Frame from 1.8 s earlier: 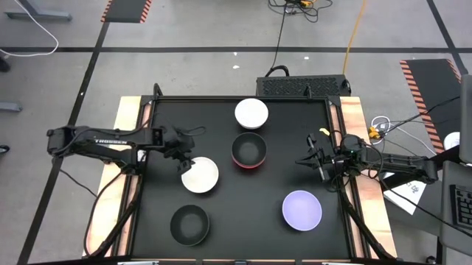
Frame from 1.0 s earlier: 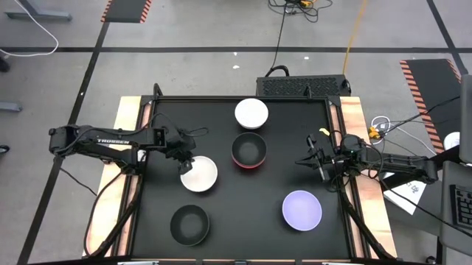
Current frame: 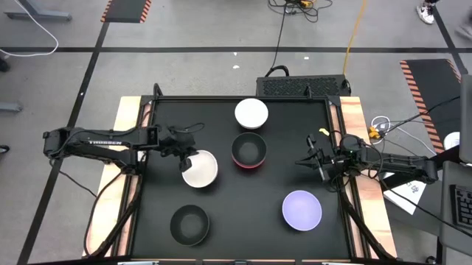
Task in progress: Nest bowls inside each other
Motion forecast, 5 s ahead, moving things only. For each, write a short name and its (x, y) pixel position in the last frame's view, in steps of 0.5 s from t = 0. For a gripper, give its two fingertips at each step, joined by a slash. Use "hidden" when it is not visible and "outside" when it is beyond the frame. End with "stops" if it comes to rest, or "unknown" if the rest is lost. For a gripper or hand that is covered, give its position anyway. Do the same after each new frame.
cream white bowl: (200, 169) (198, 166) (196, 164) (197, 161) (200, 158) (203, 154) (220, 142) (235, 138) (239, 138) (242, 138) (244, 138)
left gripper: (198, 154)/(199, 152) (196, 151)/(196, 149) (193, 148)/(193, 146) (192, 145)/(193, 143) (194, 141)/(195, 139) (196, 138)/(197, 135) (216, 125)/(216, 123) (234, 123)/(235, 121) (240, 123)/(240, 121) (243, 123)/(244, 121) (245, 123)/(247, 121)

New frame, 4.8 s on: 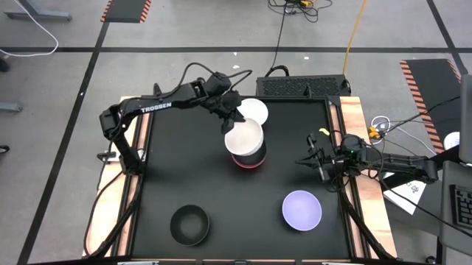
cream white bowl: (244, 137) (245, 139) (246, 143) (246, 149) (245, 150) (248, 148) (249, 150) (250, 149) (248, 151) stops
left gripper: (245, 122)/(246, 120) (246, 124)/(247, 121) (249, 128)/(249, 125) (250, 134)/(251, 131) (250, 135)/(251, 132) (252, 134)/(253, 131) (252, 136)/(253, 133) (252, 134)/(254, 132) (251, 136)/(252, 134) stops

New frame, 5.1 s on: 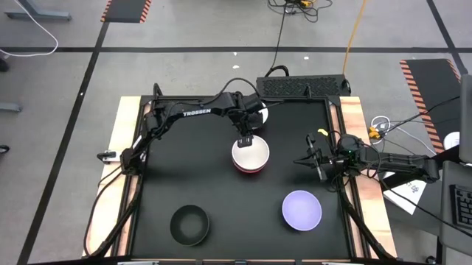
left gripper: (252, 139)/(253, 137) (252, 140)/(252, 138) (251, 140)/(252, 138) (250, 143)/(251, 140) (250, 147)/(251, 142) (249, 149)/(253, 140) (248, 143)/(252, 135) (248, 139)/(252, 130) (250, 136)/(253, 128) (241, 132)/(244, 124) (217, 129)/(219, 123)

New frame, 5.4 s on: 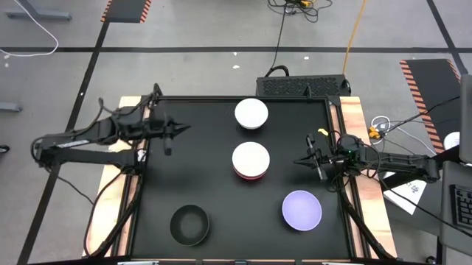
left gripper: (190, 127)/(190, 125) (186, 137)/(186, 135) (182, 143)/(182, 141) (184, 147)/(184, 146) stops
right gripper: (293, 163)/(293, 160) (293, 163)/(293, 160) (293, 163)/(293, 160) (292, 158)/(292, 156) (286, 144)/(287, 139) (280, 129)/(281, 123) (273, 112)/(275, 102) (271, 102)/(275, 93) (264, 101)/(269, 93) (259, 105)/(264, 97) (258, 107)/(263, 99)

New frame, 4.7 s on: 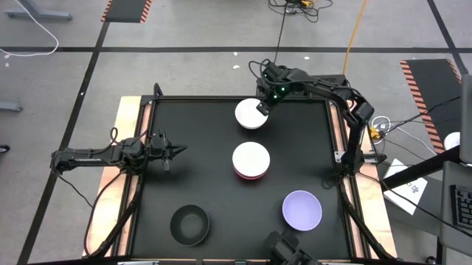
white bowl: (251, 113) (251, 113) (247, 116) (242, 118) (242, 118) (240, 119) (243, 119) (249, 125) (241, 118) (237, 112) (255, 112)
right gripper: (257, 108)/(263, 99) (258, 107)/(263, 99) (255, 109)/(260, 100) (252, 110)/(257, 102) (251, 112)/(256, 104) (249, 113)/(252, 107) (250, 112)/(251, 109) (252, 115)/(254, 112) (244, 105)/(246, 102) (239, 99)/(240, 96) (256, 97)/(258, 94)

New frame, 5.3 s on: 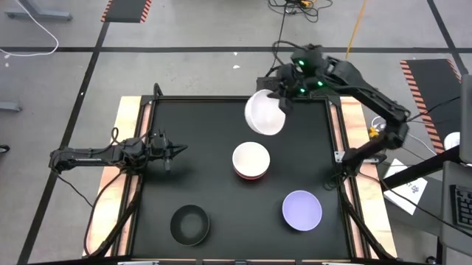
white bowl: (265, 113) (285, 129) (294, 143) (291, 154) (289, 163) (281, 163) (269, 159) (257, 153) stops
right gripper: (267, 96)/(268, 93) (289, 113)/(290, 111) (299, 127)/(299, 125) (295, 140)/(296, 138) (292, 149)/(293, 146) (285, 148)/(285, 146) (270, 144)/(271, 142) (256, 138)/(257, 136) stops

